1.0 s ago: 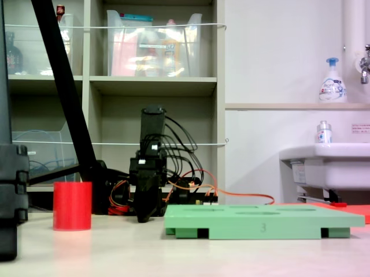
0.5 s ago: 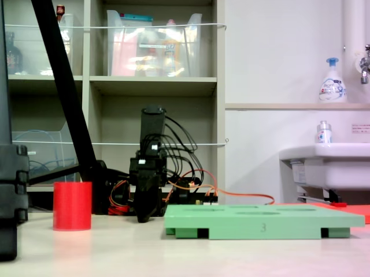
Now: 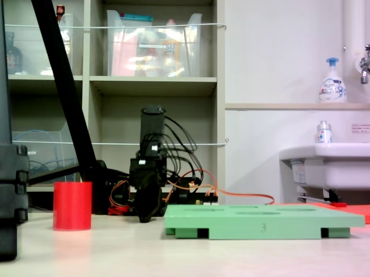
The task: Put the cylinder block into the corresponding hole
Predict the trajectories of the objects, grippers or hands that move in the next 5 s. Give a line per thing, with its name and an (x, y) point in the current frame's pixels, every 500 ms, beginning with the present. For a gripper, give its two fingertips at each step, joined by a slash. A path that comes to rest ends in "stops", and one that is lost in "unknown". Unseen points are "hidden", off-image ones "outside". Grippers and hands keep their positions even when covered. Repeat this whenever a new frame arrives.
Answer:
red cylinder block: (72, 206) (72, 206) (72, 206) (72, 206) (72, 206) (75, 206) (79, 205) (88, 175) (190, 113) (284, 156) (299, 178)
black robot gripper: (143, 222)/(147, 222) (107, 145)/(110, 144) (91, 158)/(104, 158) (76, 171)/(98, 173) (60, 184)/(92, 187) (61, 190)/(92, 191) (62, 196)/(91, 196) (65, 169)/(102, 165) (169, 114)/(212, 111) (274, 144)/(295, 146) (291, 167)/(307, 168)

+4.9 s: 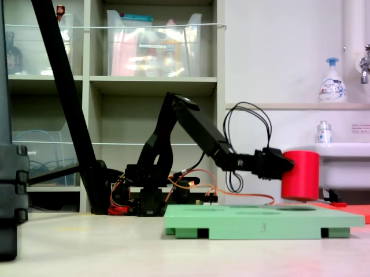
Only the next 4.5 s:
red cylinder block: (300, 176) (295, 184) (296, 198) (296, 205) stops
black robot gripper: (293, 165)/(308, 166) (287, 173)/(303, 174) (287, 190)/(303, 189) (265, 195)/(301, 190) (220, 134)/(251, 143) (177, 139)/(193, 152) (156, 219)/(161, 218) (156, 222)/(161, 222) (156, 222)/(161, 222) (144, 222)/(149, 222)

